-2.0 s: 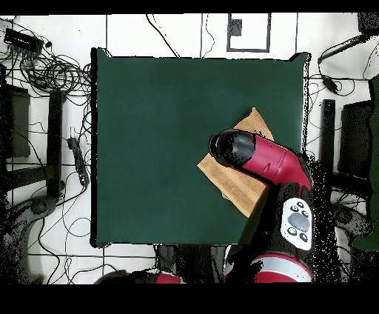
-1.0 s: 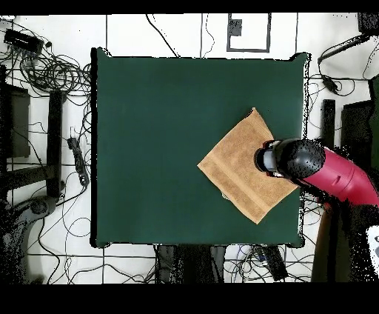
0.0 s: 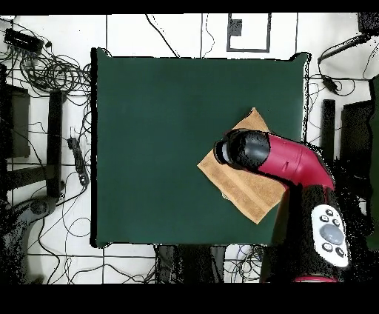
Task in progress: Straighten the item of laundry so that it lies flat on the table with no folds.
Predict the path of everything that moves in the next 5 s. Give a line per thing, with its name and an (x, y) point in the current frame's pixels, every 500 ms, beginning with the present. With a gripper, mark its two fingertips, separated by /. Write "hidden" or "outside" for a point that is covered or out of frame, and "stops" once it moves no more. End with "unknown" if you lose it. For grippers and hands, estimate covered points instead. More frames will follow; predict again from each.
gripper: (239, 143)/(242, 155) (235, 140)/(238, 152) (215, 137)/(217, 149) (189, 142)/(192, 153) (194, 152)/(196, 163) (203, 155)/(204, 167) (199, 160)/(201, 171) (196, 164)/(198, 175) (205, 160)/(206, 171) (218, 155)/(219, 167) (215, 156)/(215, 167)

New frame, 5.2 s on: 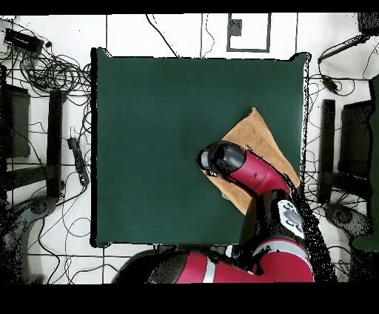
orange towel: (250, 167) (250, 167) (250, 167) (250, 167) (250, 167) (246, 167) (237, 168) (229, 169) (224, 170) (210, 172) (197, 175)
gripper: (212, 158)/(212, 169) (206, 161)/(206, 172) (206, 160)/(206, 171) (206, 161)/(206, 162) (206, 161)/(206, 161) (202, 165)/(202, 165) (193, 174)/(193, 174) (185, 173)/(185, 173) (178, 171)/(178, 171) (164, 177)/(164, 177) (150, 180)/(150, 180)

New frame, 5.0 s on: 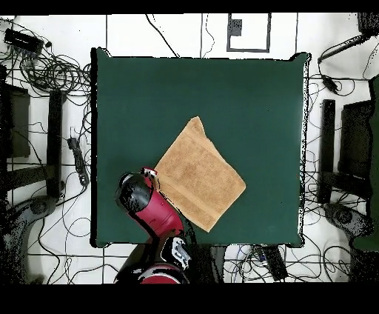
orange towel: (197, 175) (190, 176) (187, 177) (187, 177) (189, 177) (203, 177) (224, 176) (233, 176) stops
gripper: (150, 180)/(150, 180) (145, 181)/(145, 181) (141, 182)/(139, 187) (141, 179)/(136, 188) (144, 177)/(138, 186) (171, 168)/(167, 179) (233, 159)/(234, 170) (287, 148)/(293, 159) (298, 138)/(304, 149) (289, 135)/(295, 146) (267, 149)/(272, 159)

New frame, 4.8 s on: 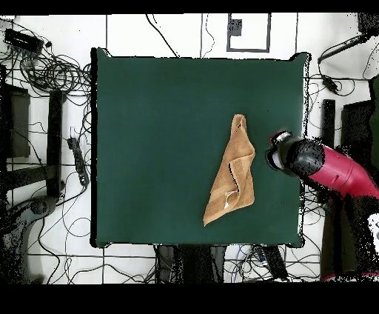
gripper: (278, 141)/(284, 152) (251, 161)/(256, 171) (247, 177)/(252, 187) (254, 179)/(258, 189) (257, 162)/(260, 174) (250, 160)/(253, 172) (237, 168)/(240, 180) (241, 169)/(242, 181) (242, 168)/(243, 179) (234, 162)/(234, 173) (223, 157)/(223, 167)

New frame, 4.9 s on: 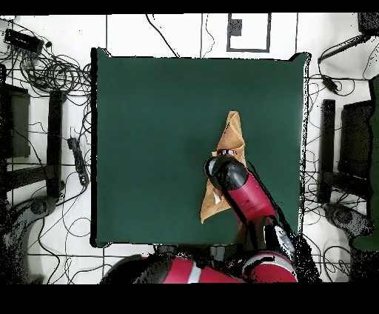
orange towel: (227, 172) (226, 172) (226, 172) (228, 171) (230, 170) (228, 168) (223, 161) (216, 157) (214, 153) (214, 150) (210, 147)
gripper: (225, 157)/(225, 168) (219, 162)/(219, 162) (216, 161)/(216, 161) (224, 153)/(223, 164) (226, 149)/(225, 160) (225, 154)/(225, 154) (222, 145)/(222, 146) (209, 137)/(208, 138) (208, 131)/(208, 131) (207, 122)/(206, 123) (195, 115)/(195, 116)

